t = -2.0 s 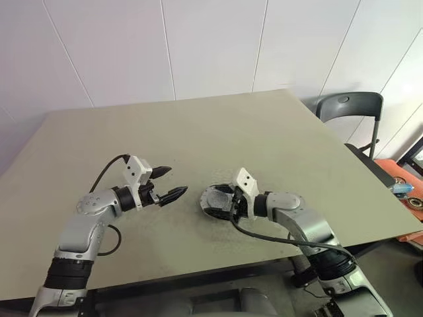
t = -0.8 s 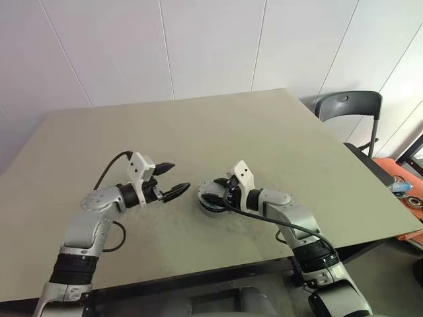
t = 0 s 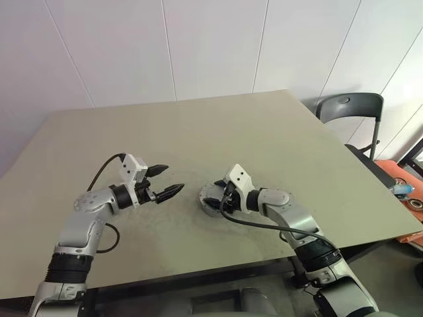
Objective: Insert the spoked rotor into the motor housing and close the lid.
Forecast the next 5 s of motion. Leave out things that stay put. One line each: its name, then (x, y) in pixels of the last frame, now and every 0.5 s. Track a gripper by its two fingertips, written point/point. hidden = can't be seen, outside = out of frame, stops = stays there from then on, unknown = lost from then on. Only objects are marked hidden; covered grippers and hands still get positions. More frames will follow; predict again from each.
grey round motor lid: (216, 197) (219, 197) (220, 198) (220, 198) (220, 198) (220, 199) (220, 199) (221, 200) (222, 201) stops
grey cylindrical motor housing: (217, 201) (220, 201) (221, 201) (221, 201) (221, 202) (221, 202) (220, 202) (221, 203) (222, 203) stops
left gripper: (169, 166)/(184, 184) (178, 166)/(195, 185) (169, 168)/(185, 186) (178, 164)/(191, 179) (191, 168)/(199, 177) (210, 182)/(212, 185) (216, 190)/(217, 192) (216, 193)/(218, 195) (217, 193)/(218, 195) (217, 193)/(217, 195) (220, 194)/(221, 197)
right gripper: (203, 199)/(213, 183) (207, 201)/(217, 183) (207, 201)/(217, 184) (207, 201)/(217, 184) (207, 201)/(218, 184) (207, 201)/(218, 184) (207, 201)/(219, 185) (206, 203)/(219, 185) (209, 200)/(219, 188) (216, 194)/(218, 192) (226, 199)/(228, 197)

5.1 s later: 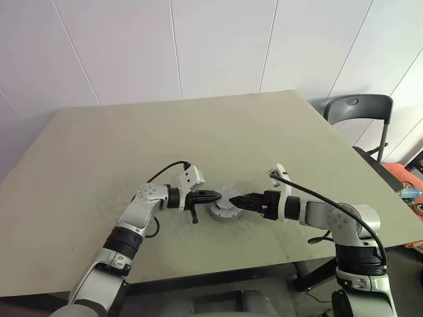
grey round motor lid: (225, 202) (224, 203) (225, 202) (222, 202) (209, 199) (201, 197) (194, 202) (191, 200) (192, 191) (196, 177) (198, 166)
grey cylindrical motor housing: (225, 205) (224, 206) (225, 206) (222, 205) (209, 203) (202, 201) (195, 205) (192, 203) (193, 193) (197, 180) (198, 169)
left gripper: (221, 195)/(221, 197) (220, 196)/(221, 198) (221, 197)/(221, 199) (220, 196)/(220, 198) (214, 190)/(215, 193) (212, 185)/(213, 187) (202, 158)/(204, 161) (187, 161)/(188, 164) (183, 160)/(185, 162) (185, 161)/(187, 164) (191, 158)/(192, 163)
right gripper: (229, 200)/(231, 199) (227, 199)/(229, 197) (235, 195)/(237, 193) (228, 201)/(230, 199) (213, 194)/(215, 192) (212, 195)/(214, 193) (208, 193)/(210, 193) (205, 190)/(208, 193) (206, 181)/(210, 185) (211, 169)/(213, 173) (213, 158)/(213, 162)

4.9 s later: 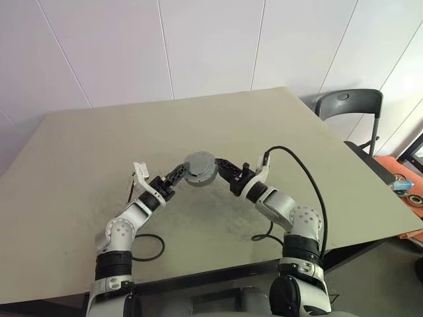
grey round motor lid: (200, 166) (195, 168) (182, 170) (149, 173) (116, 176) (105, 180) (97, 185) (98, 183) hidden hidden (104, 180)
grey cylindrical motor housing: (200, 169) (196, 170) (183, 172) (149, 175) (116, 178) (105, 182) (98, 187) (99, 186) hidden hidden (105, 184)
left gripper: (187, 162)/(189, 166) (195, 159)/(196, 165) (185, 161)/(185, 167) (151, 164)/(152, 171) (116, 167)/(118, 176) (105, 167)/(107, 178) (94, 173)/(99, 184) (79, 181)/(90, 188) (85, 169)/(103, 172) (103, 147)/(129, 145) (153, 184)/(174, 197)
right gripper: (215, 159)/(215, 164) (210, 156)/(211, 161) (205, 155)/(206, 160) (201, 155)/(202, 160) (197, 155)/(198, 159) (194, 156)/(196, 160) (193, 158)/(194, 162) (190, 161)/(191, 165) (189, 171)/(191, 171) (189, 184)/(194, 179) (200, 176)/(216, 161)

